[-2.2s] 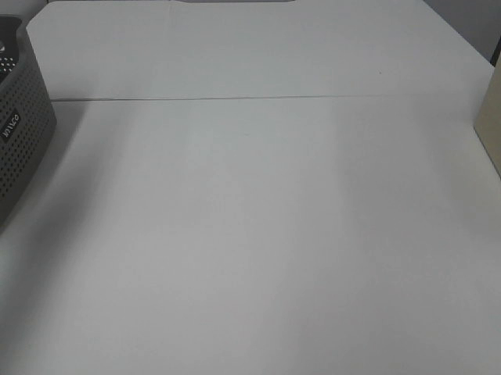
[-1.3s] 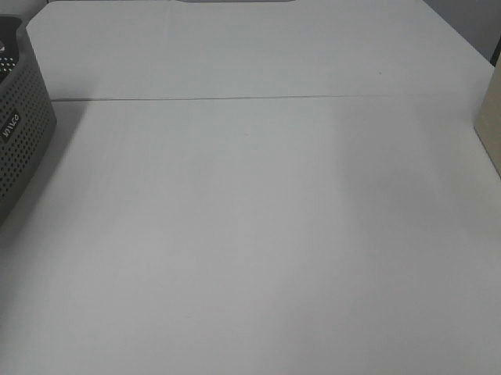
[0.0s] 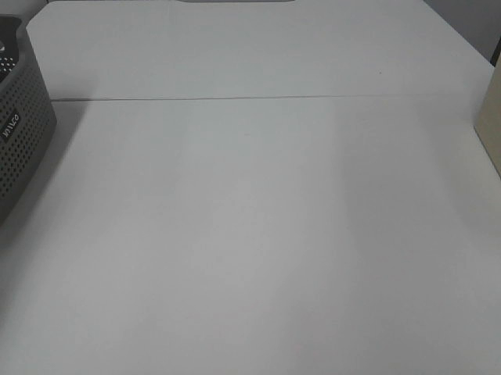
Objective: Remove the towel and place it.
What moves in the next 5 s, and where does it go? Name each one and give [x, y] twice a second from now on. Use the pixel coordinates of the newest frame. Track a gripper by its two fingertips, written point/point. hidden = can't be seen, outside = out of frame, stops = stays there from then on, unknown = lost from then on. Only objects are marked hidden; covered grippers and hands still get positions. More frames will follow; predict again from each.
dark grey towel: hidden hidden hidden hidden [6, 78] [23, 82] [72, 84] [103, 79] [124, 77] [132, 77] [138, 78]
right gripper: outside outside outside outside outside [363, 156]/[386, 112] [268, 95]/[287, 61] [219, 93]/[239, 65] [192, 98]/[210, 76] [199, 113]/[211, 97] [202, 122]/[211, 109]

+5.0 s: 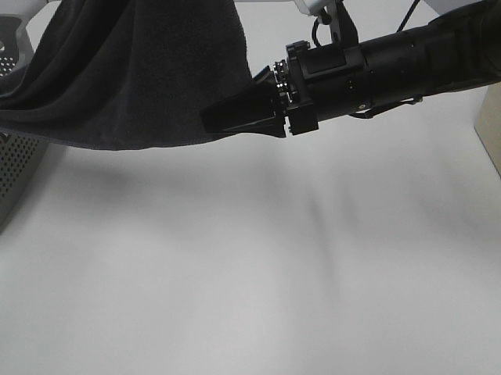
dark grey towel: [138, 78] [140, 83] [141, 84] [139, 69] [124, 45] [170, 59] [296, 88] [260, 88] [255, 82] [247, 77] [232, 70]
right gripper: [202, 122]/[211, 109] [208, 130]/[214, 120] [210, 128]/[214, 121] [215, 119]/[218, 113] outside outside outside outside outside outside outside

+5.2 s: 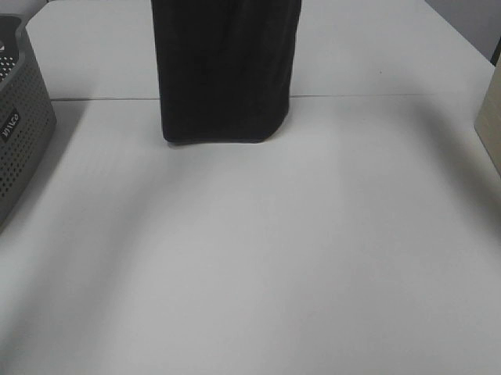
dark grey towel: [225, 68] [238, 60] [256, 58] [270, 63] [275, 66] [267, 64] [242, 83] [241, 143] [248, 247] [241, 267] [241, 270]

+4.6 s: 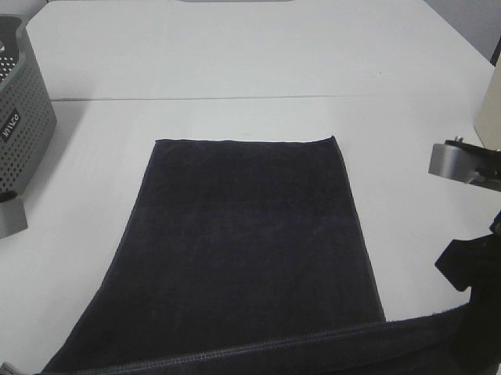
left gripper: outside outside outside outside outside outside outside [99, 255]/[147, 276] [80, 192]/[132, 200] [71, 143]/[125, 138] [108, 159]/[154, 145]
right gripper: outside outside outside outside outside outside outside [346, 238]/[397, 241] [360, 156]/[409, 170] [368, 90]/[414, 113] [349, 115]/[389, 133]

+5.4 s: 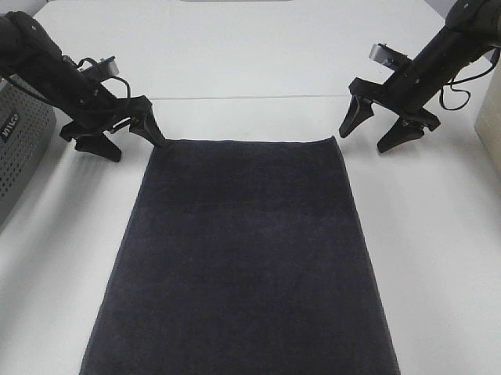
dark grey towel: [243, 270] [243, 270] [243, 270] [244, 270] [244, 270] [248, 266] [250, 248] [248, 237] [246, 234] [245, 237] [243, 239]
left gripper: [118, 159]/[161, 145] [139, 159]/[181, 143] [162, 159]/[203, 148] [176, 161]/[204, 153] [187, 163]/[195, 159] [185, 153]/[189, 150] [185, 105]/[190, 101] [181, 86]/[186, 82] [179, 81]/[184, 77] [180, 84]/[185, 80] [181, 87]/[186, 82]
right gripper: [342, 135]/[380, 151] [326, 141]/[363, 155] [303, 145]/[341, 155] [305, 147]/[331, 153] [320, 148]/[328, 150] [322, 137]/[327, 138] [321, 92]/[326, 94] [318, 71]/[323, 74] [316, 65]/[320, 69] [314, 71]/[318, 74] [311, 76]/[315, 80]

